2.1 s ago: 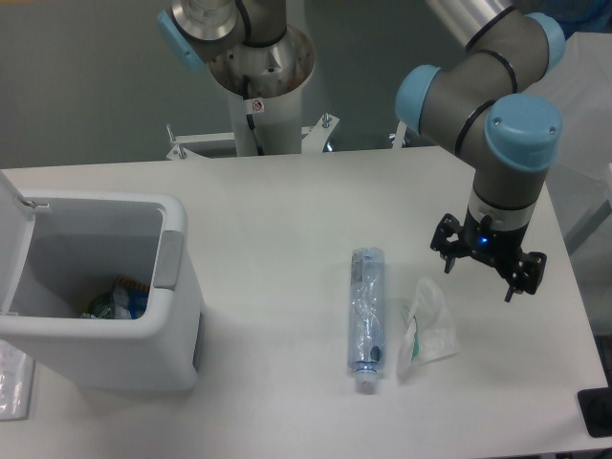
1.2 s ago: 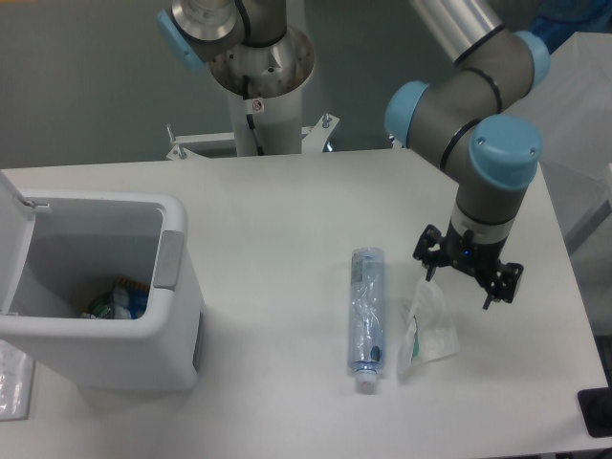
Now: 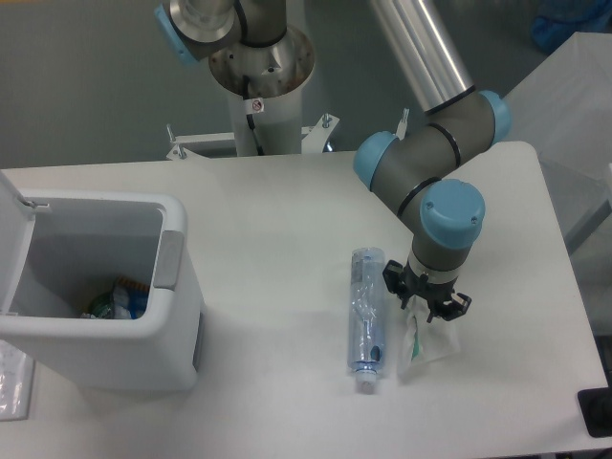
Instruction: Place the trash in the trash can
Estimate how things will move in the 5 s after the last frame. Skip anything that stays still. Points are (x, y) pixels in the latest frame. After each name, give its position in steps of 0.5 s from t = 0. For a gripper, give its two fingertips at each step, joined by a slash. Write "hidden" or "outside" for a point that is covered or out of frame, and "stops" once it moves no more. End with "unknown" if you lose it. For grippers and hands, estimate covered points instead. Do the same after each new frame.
white plastic wrapper: (427, 331) (426, 340) (424, 349) (420, 359) (419, 386) (406, 405) (300, 366) (198, 286) (113, 247) (118, 279) (130, 285)
gripper: (432, 317)/(407, 305) (421, 312)/(421, 312) (417, 319)/(417, 319) (416, 323)/(416, 323) (417, 350)/(417, 350) (401, 367)/(401, 367) (293, 320)/(293, 320) (200, 243)/(200, 243) (118, 202)/(118, 202) (122, 222)/(58, 169) (198, 248)/(124, 200)

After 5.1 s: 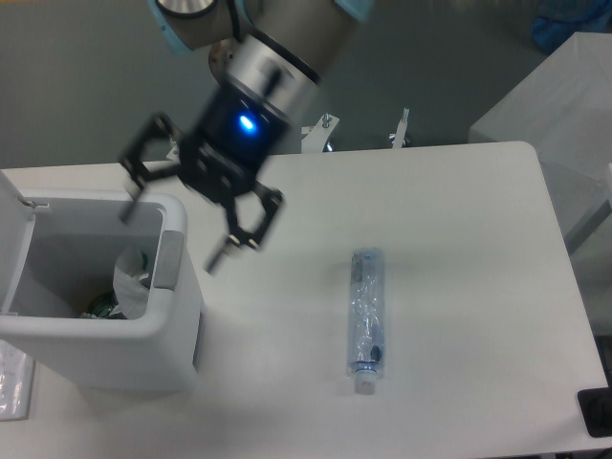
gripper: (210, 265)/(135, 219) (366, 356)/(295, 343) (420, 394)/(358, 388) (426, 415)/(365, 412) (399, 405)/(343, 403) (386, 376)/(332, 369) (385, 374)/(333, 367) (378, 372)/(339, 366) (373, 371)/(344, 367) (363, 370)/(352, 369) (362, 370)/(354, 369)

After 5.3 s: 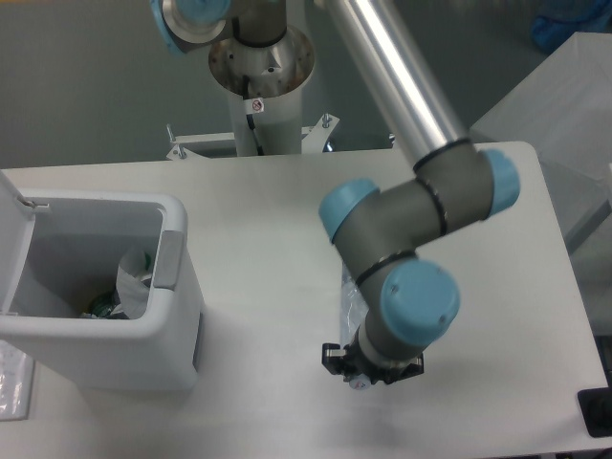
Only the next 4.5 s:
clear plastic bottle: (358, 321) (342, 329) (315, 336) (259, 328) (192, 301) (138, 278) (84, 254) (122, 294) (143, 296) (145, 291)
gripper: (366, 378)/(358, 377) (353, 376)/(344, 375) (344, 388)/(335, 385) (269, 347)/(259, 341) (191, 304)/(180, 295) (120, 249)/(108, 237) (70, 259)/(60, 246) (73, 263)/(47, 223) (91, 268)/(46, 196) (333, 284)/(254, 249)

